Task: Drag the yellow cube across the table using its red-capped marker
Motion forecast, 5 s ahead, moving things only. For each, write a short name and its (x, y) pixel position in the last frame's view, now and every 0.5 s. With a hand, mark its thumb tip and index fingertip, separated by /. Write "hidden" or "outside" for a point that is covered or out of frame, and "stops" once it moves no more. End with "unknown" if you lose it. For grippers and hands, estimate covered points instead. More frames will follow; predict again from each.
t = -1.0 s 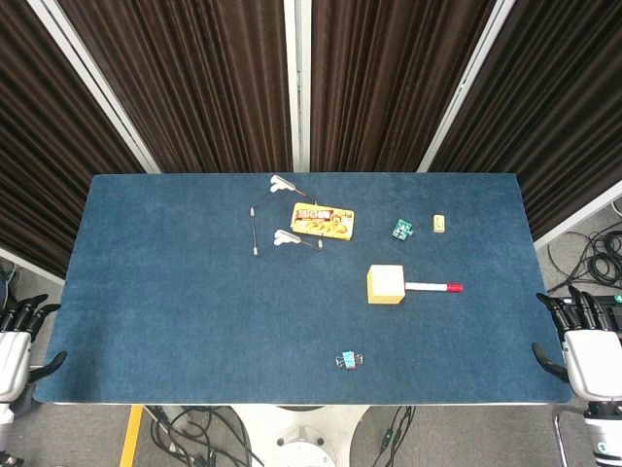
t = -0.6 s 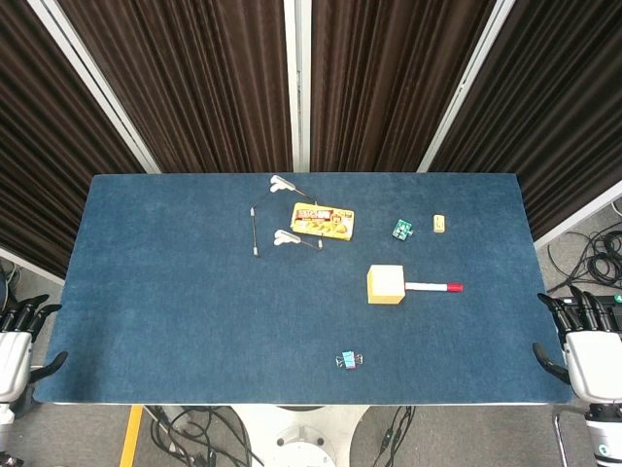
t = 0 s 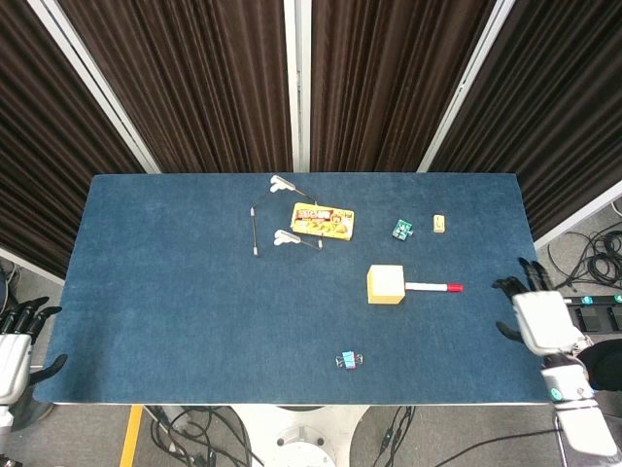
yellow cube: (386, 284) (386, 284) (386, 284) (386, 284) (386, 284) (386, 284) (386, 284) (363, 285) (323, 300) (319, 306) (301, 316)
white marker with red cap: (433, 287) (433, 287) (433, 287) (433, 287) (432, 289) (433, 289) (439, 287) (410, 280) (361, 282) (363, 293) (347, 304)
right robot hand: (498, 322)/(493, 285) (452, 298)/(442, 270) (440, 295)/(435, 271) (436, 294)/(432, 278) (434, 294)/(431, 279) (435, 294)/(432, 280) (444, 291)/(440, 277) (416, 286)/(409, 271) (367, 287)/(358, 272) (369, 297)/(359, 283) (354, 307)/(343, 294)

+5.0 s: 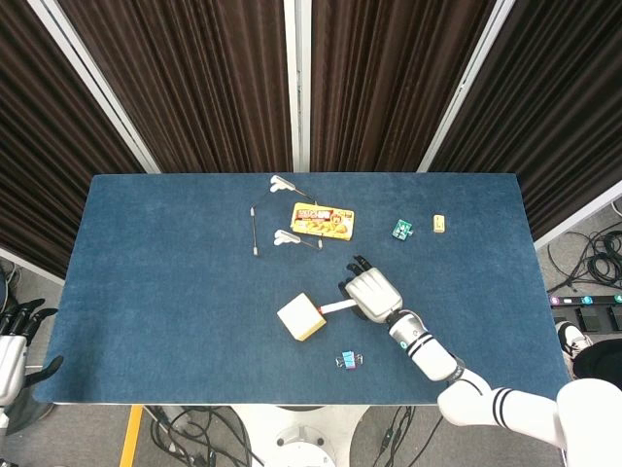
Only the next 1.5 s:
yellow cube: (301, 316) (267, 327) (240, 335) (236, 336)
white marker with red cap: (347, 304) (311, 312) (293, 315) (303, 309)
right robot hand: (354, 307)/(343, 294) (319, 315)/(306, 300) (299, 317)/(287, 301) (308, 312)/(296, 297)

